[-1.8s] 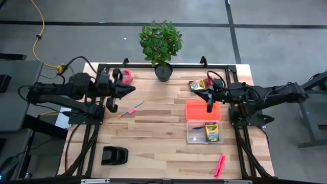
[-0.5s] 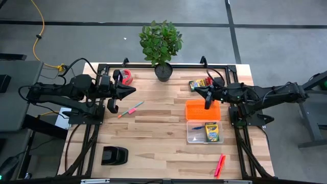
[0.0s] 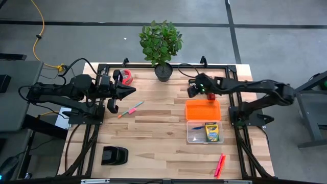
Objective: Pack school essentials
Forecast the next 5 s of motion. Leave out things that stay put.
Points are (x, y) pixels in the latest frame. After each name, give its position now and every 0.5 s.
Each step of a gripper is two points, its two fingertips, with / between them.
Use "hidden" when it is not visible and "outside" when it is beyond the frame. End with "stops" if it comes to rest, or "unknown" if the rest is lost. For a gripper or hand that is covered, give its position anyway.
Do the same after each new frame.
yellow crayon box: (198, 85) (198, 85) (198, 85) (196, 90) (194, 95) (193, 101) (192, 116) (193, 125) (194, 127) (195, 129) (195, 131)
robot's right gripper: (189, 89)/(195, 87) (187, 85)/(193, 82) (190, 87)/(192, 86) (188, 88)/(188, 88) (188, 88)/(188, 88) (191, 107)/(191, 107) (191, 112)/(191, 112) (195, 136)/(195, 136) (197, 140)/(197, 140) (196, 138)/(196, 138) (195, 139)/(195, 137)

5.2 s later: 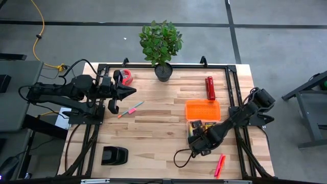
teal pencil: (131, 109) (131, 109) (131, 109) (131, 109) (131, 109) (130, 109) (130, 109) (132, 107) (142, 98) (147, 89) (161, 95)
robot's left gripper: (136, 90)/(136, 90) (137, 91)/(137, 91) (137, 92)/(137, 92) (137, 91)/(137, 91) (140, 87)/(141, 89) (137, 98)/(140, 102) (135, 104)/(138, 107) (137, 105)/(137, 105) (149, 92)/(149, 92) (144, 83)/(144, 83) (162, 92)/(162, 92)
robot's right gripper: (196, 139)/(195, 135) (201, 122)/(202, 117) (193, 95)/(194, 91) (193, 95)/(194, 89) (193, 95)/(194, 89) (193, 95)/(194, 89) (193, 96)/(194, 90) (193, 95)/(194, 89) (191, 95)/(193, 89) (178, 100)/(180, 95) (160, 103)/(161, 97)

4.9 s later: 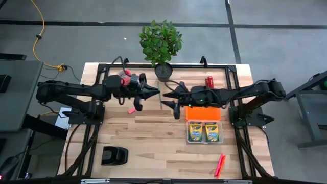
teal pencil: (160, 96) (165, 95) (171, 94) (191, 89) (200, 91) (203, 111) (205, 125) (206, 140) stops
robot's left gripper: (160, 91)/(160, 91) (163, 91)/(163, 91) (162, 91)/(162, 92) (138, 82)/(138, 87) (127, 79)/(127, 84) (130, 80)/(130, 85) stops
robot's right gripper: (162, 102)/(163, 96) (160, 103)/(160, 99) (161, 100)/(161, 100) (188, 92)/(188, 92) (197, 93)/(197, 93) (201, 121)/(201, 121) (208, 136)/(208, 136) (205, 139)/(205, 139) (207, 140)/(207, 138) (207, 139)/(207, 139) (211, 139)/(211, 139)

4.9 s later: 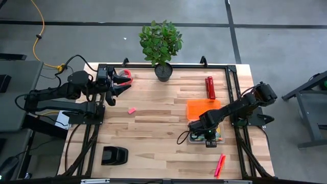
robot's right gripper: (210, 138)/(210, 138) (210, 139)/(210, 139) (211, 141)/(210, 137) (207, 141)/(207, 136) (206, 140)/(206, 137) (208, 139)/(208, 139) (209, 140)/(209, 138) (208, 143)/(206, 137) (187, 120)/(187, 114) (181, 94)/(182, 89) (181, 93)/(182, 88)

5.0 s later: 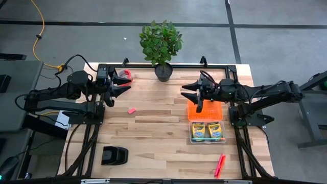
pink eraser: (132, 111) (132, 111) hidden hidden hidden hidden (150, 91) (145, 87) (151, 82) (162, 78) (163, 77)
robot's left gripper: (131, 81)/(131, 87) (136, 84)/(137, 88) (131, 104)/(134, 107) (130, 108)/(133, 112) (131, 109)/(133, 112) (131, 109)/(132, 111) (147, 98)/(147, 100) (145, 85)/(145, 88) (152, 81)/(152, 83) (162, 78)/(163, 79) (162, 77)/(162, 78)
robot's right gripper: (181, 93)/(182, 88) (181, 94)/(182, 88) (181, 95)/(182, 90) (181, 96)/(182, 91) (181, 96)/(182, 91) (181, 96)/(182, 91) (179, 97)/(180, 92) (172, 99)/(172, 94) (168, 99)/(169, 93) (162, 87)/(165, 81) (162, 81)/(166, 75)

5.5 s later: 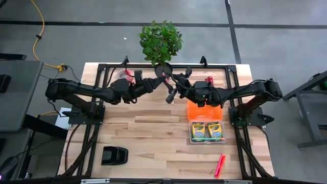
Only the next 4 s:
pink eraser: (165, 77) (168, 75) (172, 73) (183, 80) (193, 85) (192, 87) hidden hidden hidden
robot's left gripper: (166, 78)/(166, 78) (166, 78)/(166, 78) (162, 76)/(162, 78) (135, 79)/(134, 86) (132, 80)/(131, 87) stops
robot's right gripper: (162, 79)/(166, 73) (164, 76)/(164, 75) (170, 74)/(170, 73) (187, 84)/(187, 84) (191, 86)/(191, 86) (191, 92)/(191, 92) (215, 127)/(215, 127) (212, 135)/(212, 135) (210, 134)/(210, 134)

